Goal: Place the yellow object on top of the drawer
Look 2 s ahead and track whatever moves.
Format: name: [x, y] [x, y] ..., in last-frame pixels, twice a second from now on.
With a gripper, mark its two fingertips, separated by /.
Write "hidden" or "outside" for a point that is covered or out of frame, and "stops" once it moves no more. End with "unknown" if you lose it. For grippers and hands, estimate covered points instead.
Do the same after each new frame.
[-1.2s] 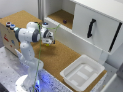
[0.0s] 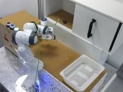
gripper: [48, 37]/[46, 37] [42, 28]/[39, 28] [33, 22]/[30, 23] [26, 20]/[24, 21] [25, 18]/[23, 20]

